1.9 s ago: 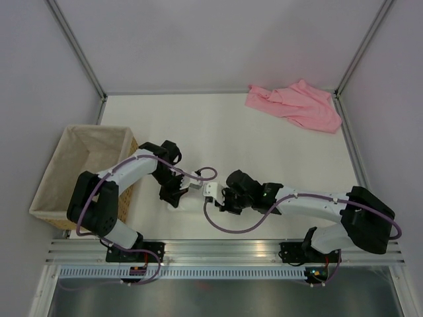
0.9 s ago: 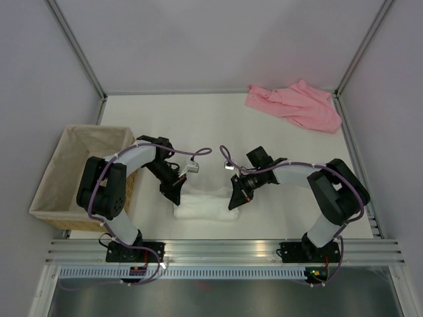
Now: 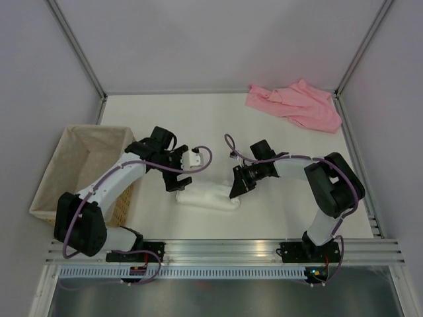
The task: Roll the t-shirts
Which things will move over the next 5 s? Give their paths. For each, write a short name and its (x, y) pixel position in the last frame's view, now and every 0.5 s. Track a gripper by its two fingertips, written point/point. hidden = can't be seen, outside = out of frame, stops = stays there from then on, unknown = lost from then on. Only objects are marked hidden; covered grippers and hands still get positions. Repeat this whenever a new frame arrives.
robot's left gripper: (182, 168)/(184, 189) (187, 183)/(185, 201) (186, 188)/(185, 201) (186, 187)/(185, 201) (180, 176)/(181, 195) (181, 187)/(181, 200) (180, 190)/(180, 190) (178, 196)/(178, 197) (176, 193)/(176, 202) (188, 161)/(187, 183) (212, 179)/(206, 200)
robot's right gripper: (231, 196)/(231, 196) (233, 187)/(237, 186) (235, 200)/(236, 184) (231, 209)/(230, 191) (229, 200)/(230, 197) (230, 200)/(230, 197) (230, 201)/(230, 198) (230, 201)/(229, 199) (233, 200)/(233, 199) (231, 198)/(231, 197) (229, 193)/(229, 192)

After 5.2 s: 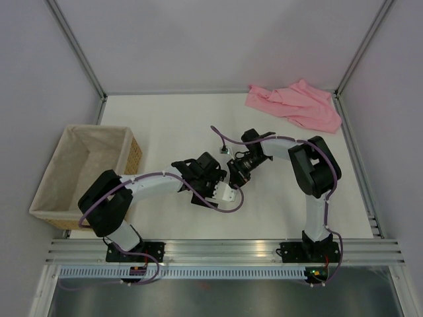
white rolled t-shirt: (210, 195) (209, 190) (208, 185) (201, 183) (186, 173) (177, 163) (148, 144) (118, 131) (89, 161) (107, 165) (109, 167)
robot's left gripper: (212, 180)/(206, 201) (212, 180)/(209, 196) (211, 184)/(211, 193) (202, 178)/(204, 186) (187, 171)/(192, 176) (180, 160)/(186, 165) (166, 131)/(173, 135) (105, 114)/(116, 118) (87, 159)/(97, 161) (106, 168)/(115, 168) (110, 170)/(119, 169)
robot's right gripper: (229, 192)/(229, 191) (229, 187)/(231, 184) (249, 165)/(262, 152) (277, 125)/(301, 113) (264, 128)/(287, 115) (260, 130)/(281, 117) (253, 131)/(273, 118) (233, 120)/(249, 106) (225, 125)/(239, 109) (227, 127)/(243, 113) (228, 129)/(244, 115)

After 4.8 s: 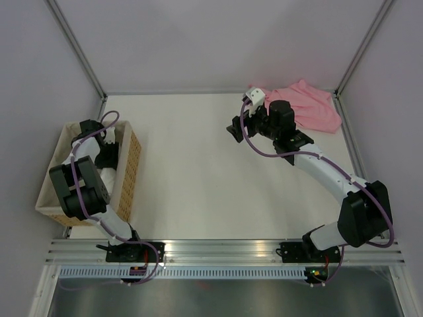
white rolled t-shirt: (109, 166) (109, 168) (109, 169) (109, 169) (110, 169) (110, 169) (110, 170) (111, 170) (111, 170) (116, 169) (118, 168)
robot's left gripper: (110, 169)/(118, 169) (104, 172)/(120, 170) (98, 160)/(118, 157) (97, 152)/(99, 151) (100, 154)/(101, 154) (110, 151)/(112, 151) (96, 159)/(99, 158) (103, 183)/(106, 183) (96, 176)/(100, 176) (114, 136)/(121, 138) (168, 130)/(185, 145)
robot's right gripper: (228, 128)/(244, 114) (228, 130)/(243, 116) (226, 125)/(241, 109) (222, 122)/(237, 107) (219, 123)/(234, 107) (216, 124)/(231, 108) (215, 123)/(230, 107) (216, 126)/(230, 110) (216, 126)/(230, 109) (215, 123)/(230, 107) (231, 118)/(251, 106)

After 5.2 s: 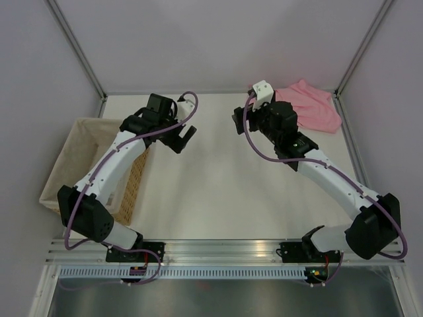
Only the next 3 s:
robot's left gripper: (168, 132)/(185, 146) (175, 158)/(189, 173) (185, 149)/(199, 166) (216, 130)/(232, 147) (234, 159)/(246, 177) (225, 179)/(236, 197) (231, 181)/(242, 202)
robot's right gripper: (233, 115)/(255, 104) (240, 119)/(262, 110) (242, 121)/(264, 112) (244, 122)/(267, 112) (271, 122)/(299, 114) (309, 144)/(339, 143) (311, 154)/(341, 152)

